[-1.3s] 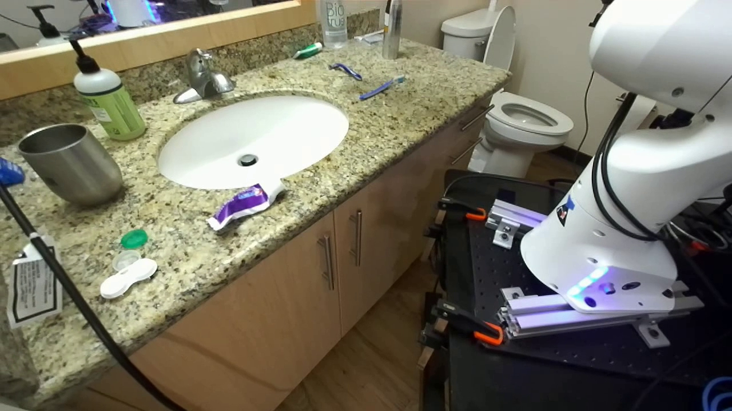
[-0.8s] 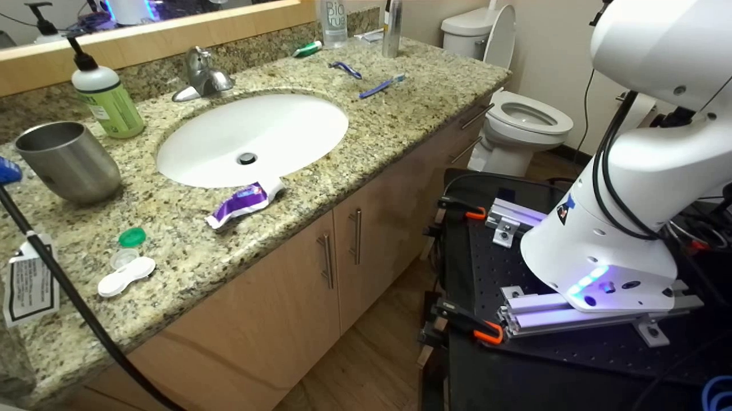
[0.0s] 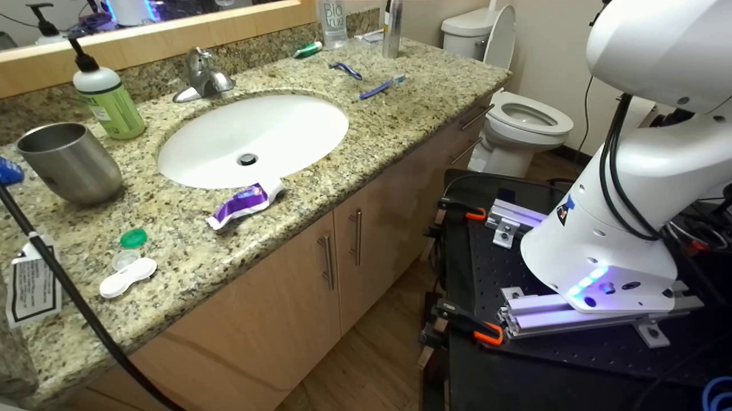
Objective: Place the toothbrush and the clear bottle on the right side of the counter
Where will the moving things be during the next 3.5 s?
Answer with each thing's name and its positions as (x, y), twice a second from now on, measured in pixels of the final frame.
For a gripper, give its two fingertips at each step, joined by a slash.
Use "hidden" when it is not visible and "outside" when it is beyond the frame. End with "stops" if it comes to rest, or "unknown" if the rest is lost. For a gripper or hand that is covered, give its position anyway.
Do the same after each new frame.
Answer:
clear plastic bottle: (333, 17) (338, 28) (341, 38) (338, 48) (337, 52) (338, 48) (334, 49) (331, 51)
gripper: outside (332, 7)/outside (334, 19)/(342, 5) (331, 37)/(340, 23) (328, 36)/(337, 22) (331, 36)/(340, 22) (327, 36)/(336, 22) (318, 51)/(333, 34)

